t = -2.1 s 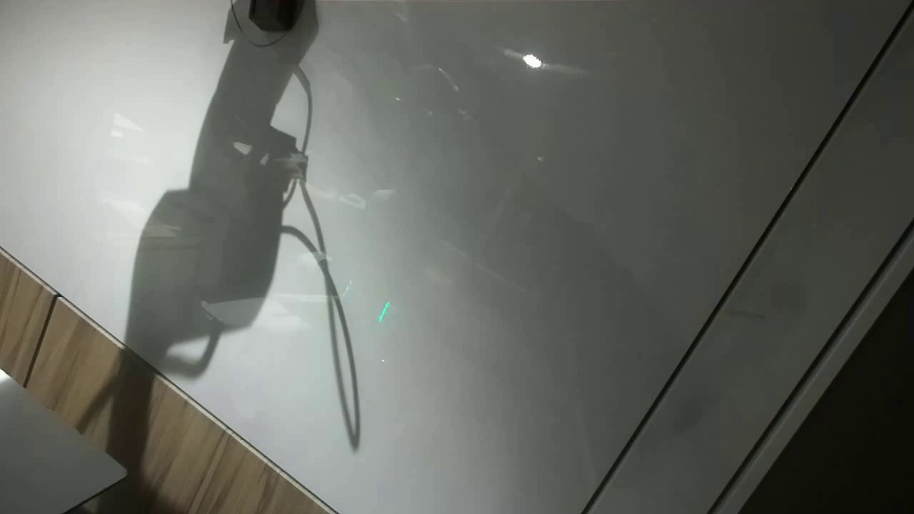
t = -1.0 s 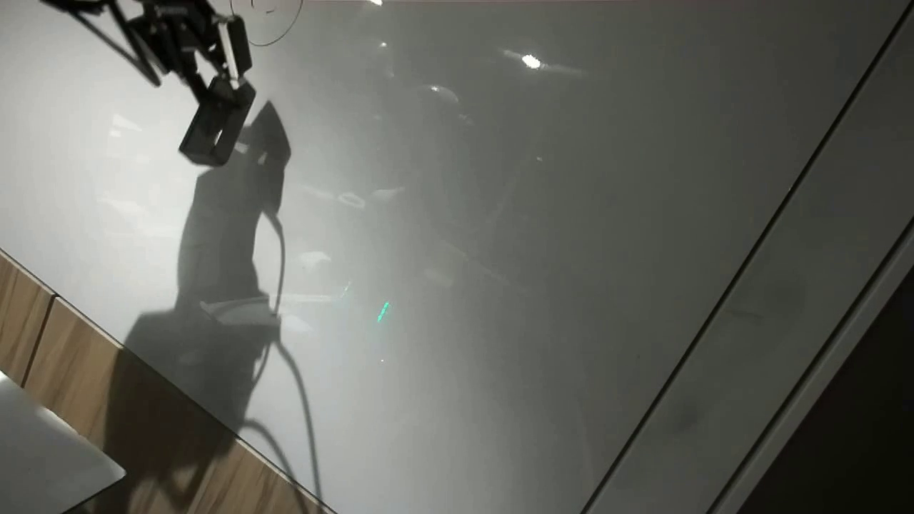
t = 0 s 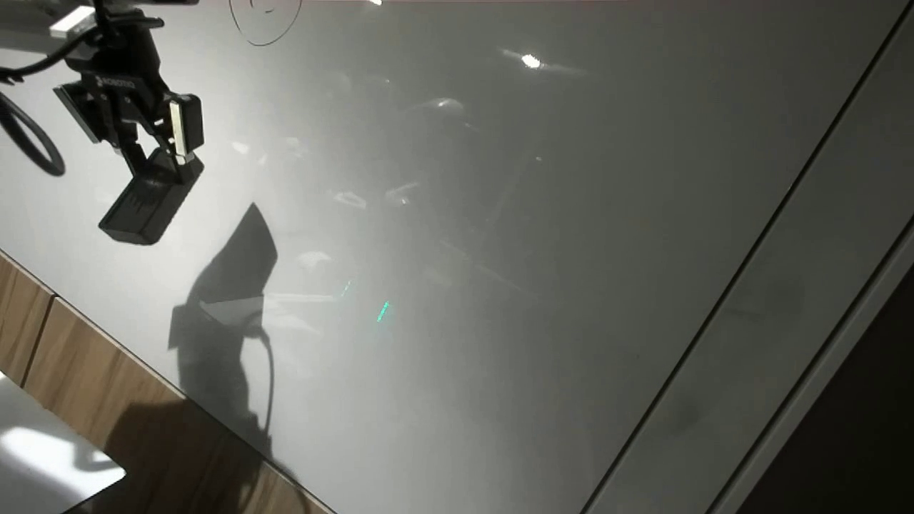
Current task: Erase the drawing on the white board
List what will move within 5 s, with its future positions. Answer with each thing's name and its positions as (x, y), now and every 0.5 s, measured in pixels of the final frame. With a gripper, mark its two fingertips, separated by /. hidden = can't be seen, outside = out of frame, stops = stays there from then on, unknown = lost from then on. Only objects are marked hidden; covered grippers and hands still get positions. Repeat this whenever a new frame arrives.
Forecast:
black whiteboard eraser: (151, 196) (189, 116) (215, 75) (230, 62) (234, 69) (254, 65) (283, 42) hidden hidden (223, 8) (237, 12)
gripper: (186, 180)/(147, 175) (218, 95)/(181, 90) (243, 63)/(209, 58) (254, 43)/(220, 37) (259, 59)/(227, 54) (275, 53)/(244, 48) (305, 26)/(274, 22) outside outside outside outside

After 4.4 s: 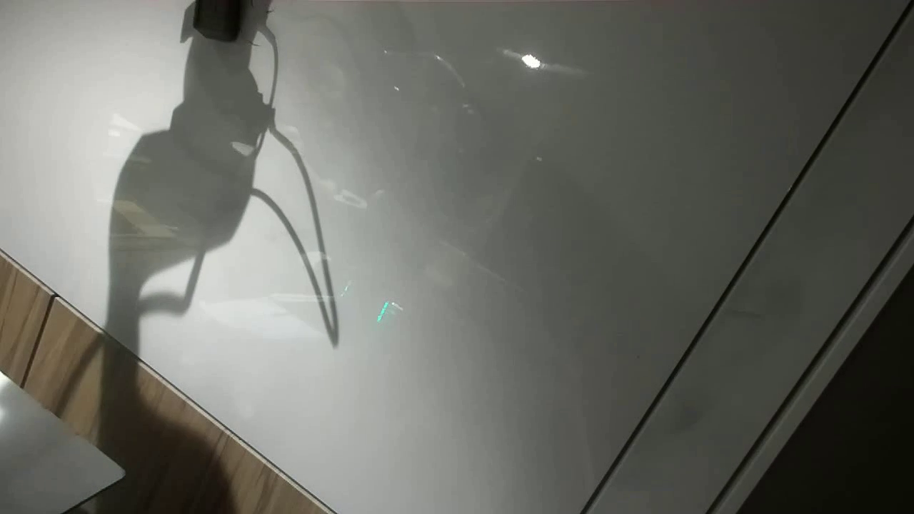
black whiteboard eraser: (220, 7) (235, 11) (257, 20) (263, 31) (251, 40) (224, 39) (227, 20) (244, 13) (264, 12) (283, 10) (288, 14)
gripper: outside outside outside (290, 15)/(260, 14) (269, 23)/(238, 22) (236, 22)/(205, 19) (243, 4)/(211, 1) outside outside outside outside

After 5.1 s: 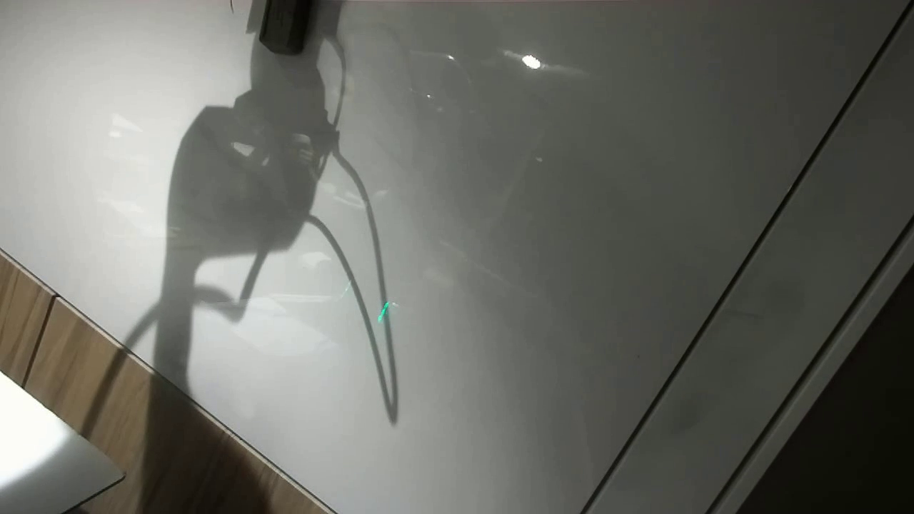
black whiteboard eraser: (288, 14) (255, 37) (221, 47) (209, 45) (213, 31) (217, 19) (227, 15) (246, 7) (237, 13) (217, 29) (222, 22)
gripper: outside (274, 21)/(243, 16) (241, 34)/(210, 27) (227, 30)/(195, 24) (226, 5)/outside (234, 3)/outside outside outside outside (231, 18)/(200, 14) (226, 31)/(194, 26)

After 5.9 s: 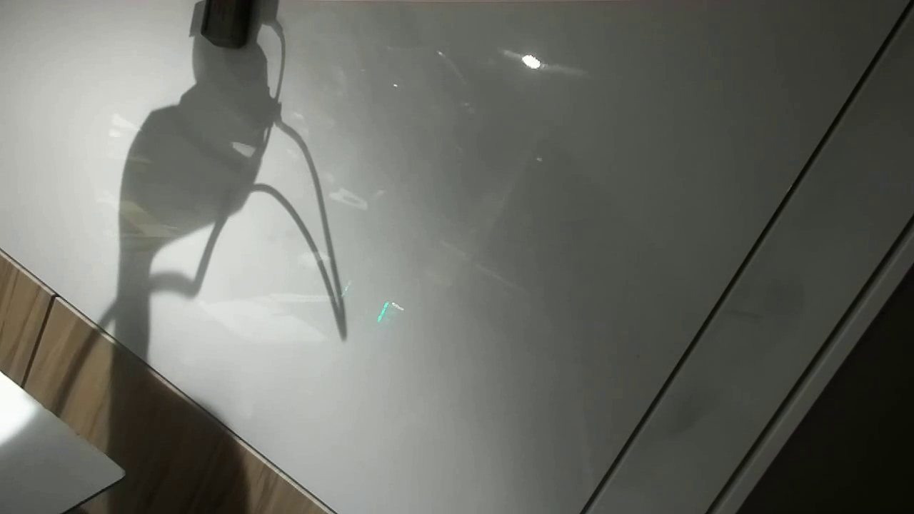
black whiteboard eraser: (231, 10) (235, 10) (210, 94) (146, 164) (87, 229) (38, 284) (9, 311) (5, 359) (8, 379) (11, 396) (9, 400)
gripper: outside outside (232, 84)/(201, 79) (202, 166)/(167, 161) (111, 218)/(64, 212) (70, 271)/(24, 259) (27, 303)/outside (23, 355)/outside (29, 378)/outside (50, 387)/(12, 370) (40, 399)/(2, 382)

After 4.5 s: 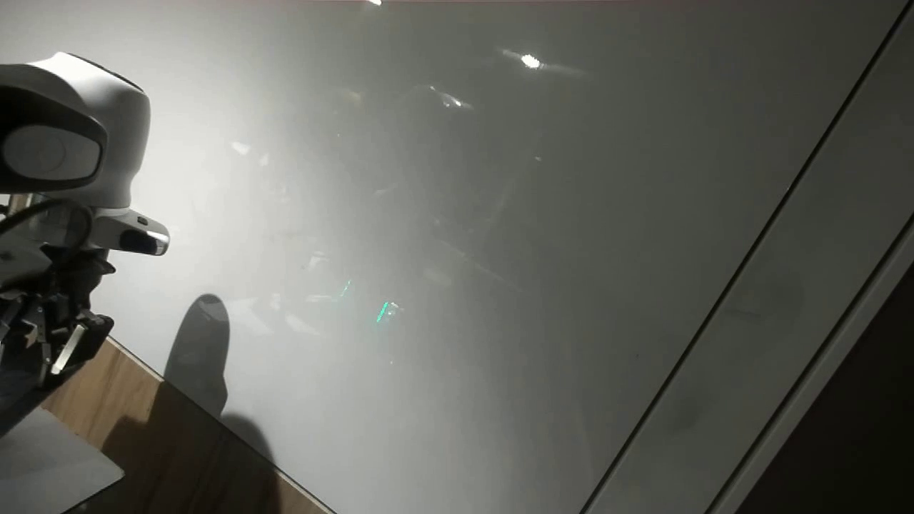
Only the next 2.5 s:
black whiteboard eraser: (11, 397) (8, 400) (3, 396) (9, 401) (23, 430) (23, 430)
gripper: (51, 388)/(14, 371) (38, 400)/(0, 383) (21, 404)/outside (33, 392)/outside (39, 386)/outside (39, 385)/outside

